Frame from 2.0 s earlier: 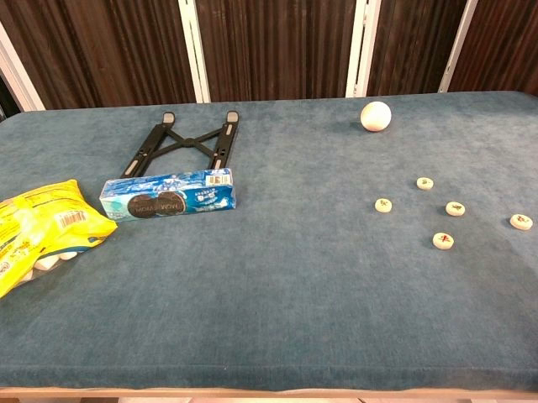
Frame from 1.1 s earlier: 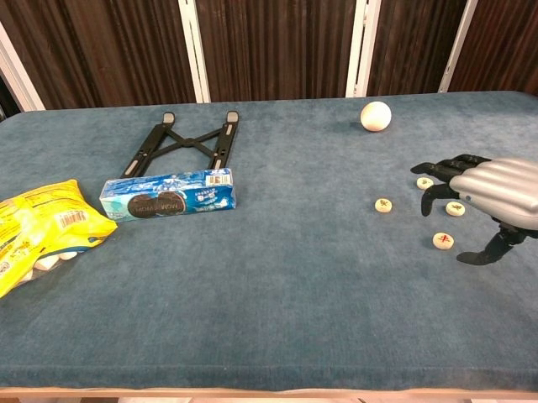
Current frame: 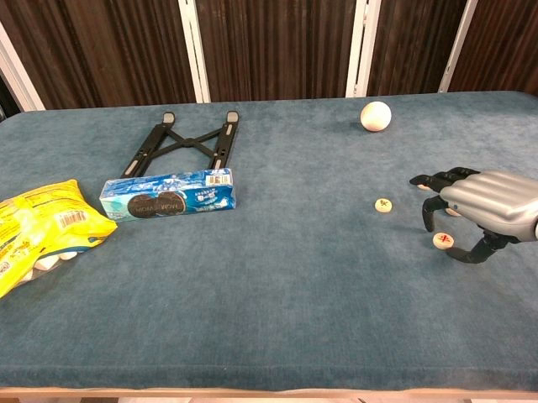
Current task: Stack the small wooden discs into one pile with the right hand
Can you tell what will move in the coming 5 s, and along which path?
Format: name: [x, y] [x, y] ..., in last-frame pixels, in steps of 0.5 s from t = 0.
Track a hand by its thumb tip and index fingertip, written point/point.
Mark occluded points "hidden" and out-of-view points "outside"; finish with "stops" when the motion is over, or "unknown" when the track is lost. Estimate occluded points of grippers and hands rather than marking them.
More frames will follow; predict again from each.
wooden disc with red character: [443, 241] [445, 235] [455, 201] [457, 204] stops
wooden disc with red character: hidden hidden [521, 222] [521, 222] [521, 222] [521, 222] [521, 222] [522, 223] [516, 214] [467, 194] [457, 197]
right robot hand: [447, 251]/[430, 230] [450, 243]/[439, 227] [459, 208]/[450, 193] [461, 212]/[453, 196] [465, 212]/[452, 196] [492, 204]/[473, 184] [536, 225]/[521, 201] [525, 231]/[514, 217] [519, 222]/[508, 207] [470, 201]/[461, 188] [459, 204]/[450, 191]

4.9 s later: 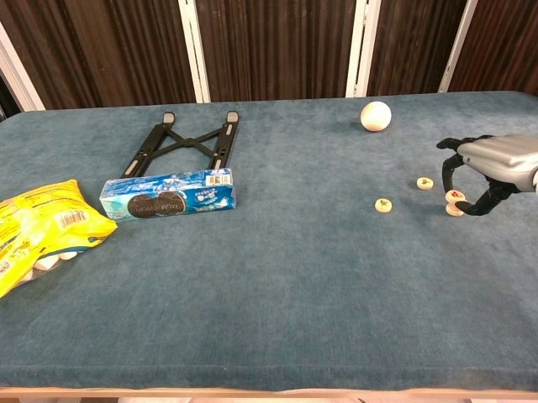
right robot hand: [457, 204]/[449, 191] [465, 204]/[456, 191] [464, 206]/[449, 187] [474, 207]/[456, 186] [469, 217]/[452, 197] [467, 215]/[451, 197] [450, 211]/[432, 190] [404, 214]/[389, 193] [382, 215]/[371, 197] [383, 216]/[374, 201] [389, 211]/[384, 197]

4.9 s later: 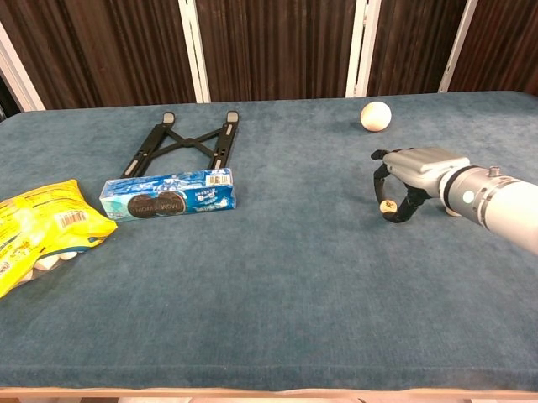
wooden disc with black character: [388, 207] [407, 186] [464, 189] [470, 194] [466, 196] stops
wooden disc with black character: hidden [425, 183] [425, 183] [425, 183] [425, 183] [425, 183] [425, 183] [425, 183] [425, 184] [421, 182] [436, 176]
right robot hand: [385, 215]/[381, 201] [404, 195]/[399, 181] [461, 198]/[455, 184] [467, 202]/[460, 189] [463, 202]/[448, 182] [453, 178]/[440, 157] [434, 181]/[425, 163] [429, 188]/[423, 173] [426, 191]/[423, 177] [420, 190]/[417, 175] [437, 184]/[431, 170]

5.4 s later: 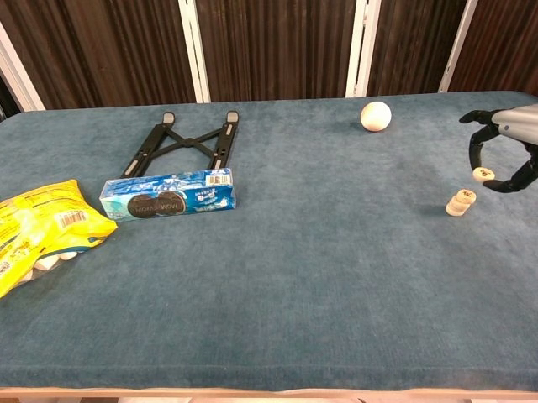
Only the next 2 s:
wooden disc with black character: [483, 175] [478, 182] [470, 189] stops
right robot hand: [484, 183]/[476, 169] [479, 190]/[471, 176] [471, 196]/[464, 182] [476, 193]/[463, 176] [483, 187]/[464, 167]

